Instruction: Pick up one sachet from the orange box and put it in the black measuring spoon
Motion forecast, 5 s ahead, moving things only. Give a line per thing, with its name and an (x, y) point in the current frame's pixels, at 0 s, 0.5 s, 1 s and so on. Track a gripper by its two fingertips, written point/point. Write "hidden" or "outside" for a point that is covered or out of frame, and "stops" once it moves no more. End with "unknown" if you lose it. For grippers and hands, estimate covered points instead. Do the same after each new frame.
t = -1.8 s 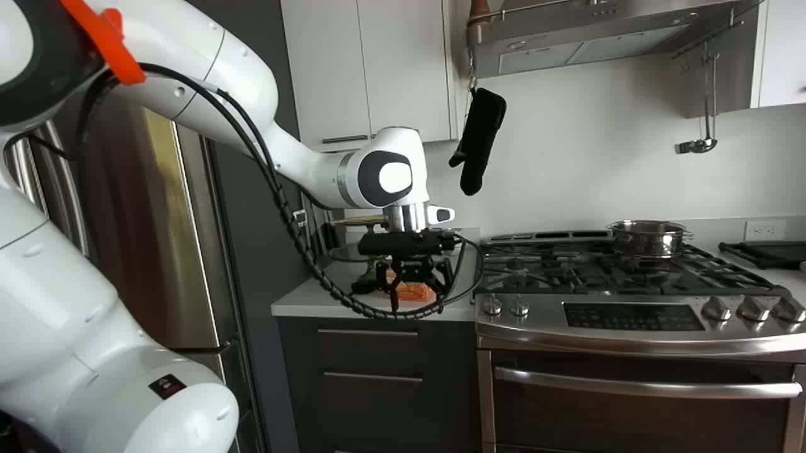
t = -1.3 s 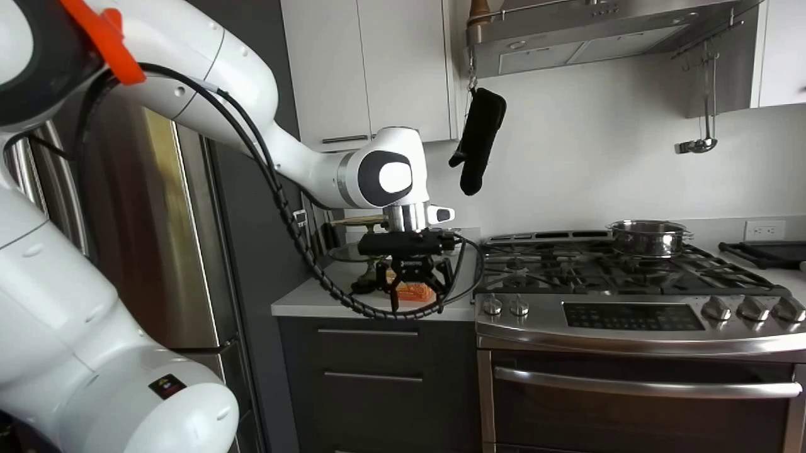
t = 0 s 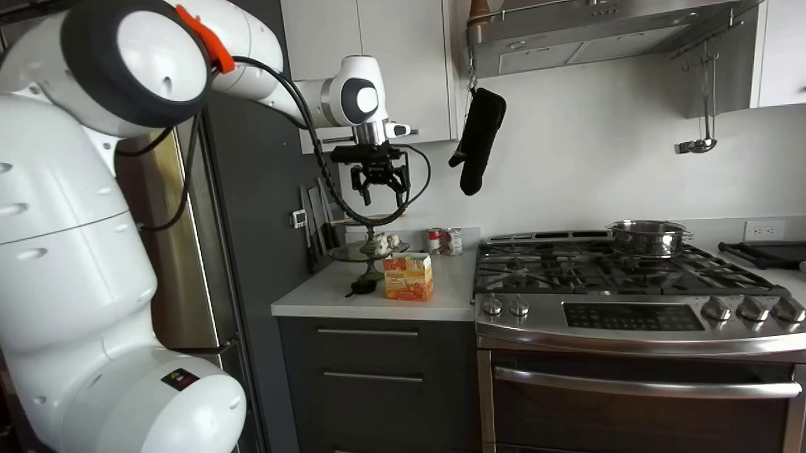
gripper: (401, 206)/(371, 206) (406, 214)/(379, 211) (409, 212)/(383, 209) (415, 228)/(389, 225) (414, 240)/(396, 237) (412, 251)/(403, 249) (412, 256)/(403, 255) (411, 259)/(406, 258) (411, 256)/(410, 256) (407, 242)/(406, 242) (398, 224)/(398, 224)

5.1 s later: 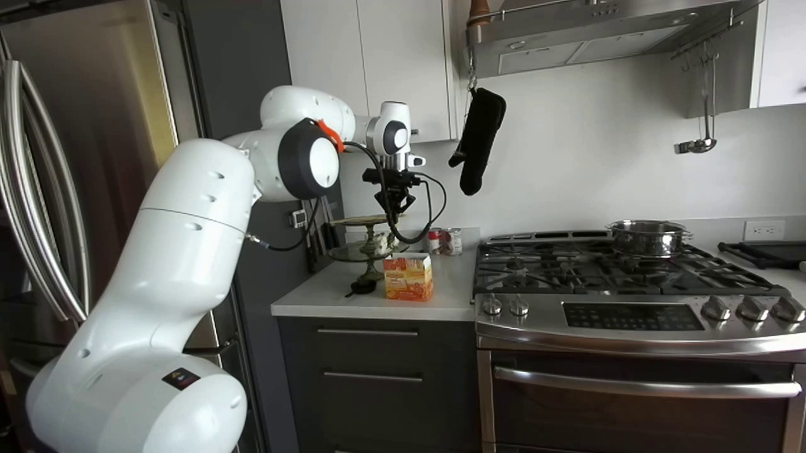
yellow-green sachet: (394, 219) (371, 237) (363, 242) (355, 250) (352, 260) (353, 269) (356, 274) (357, 275) (358, 282) stops
gripper: (396, 224)/(395, 224) (371, 235)/(371, 235) (364, 241)/(364, 241) (358, 246)/(358, 246) (356, 258)/(356, 258) (358, 268)/(358, 268) (362, 272)/(362, 272) (365, 274)/(365, 274) (367, 277)/(366, 276) (370, 283)/(361, 272) (362, 287)/(345, 273)

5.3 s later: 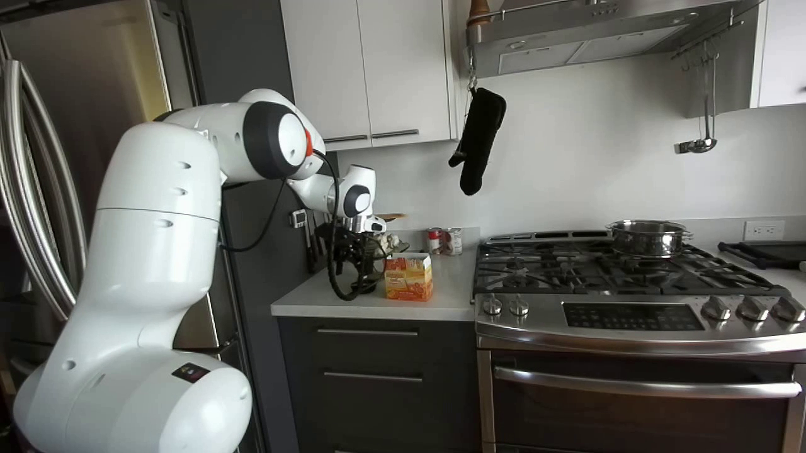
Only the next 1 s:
gripper: (360, 285)/(340, 275) (347, 263)/(322, 259) (341, 246)/(314, 249)

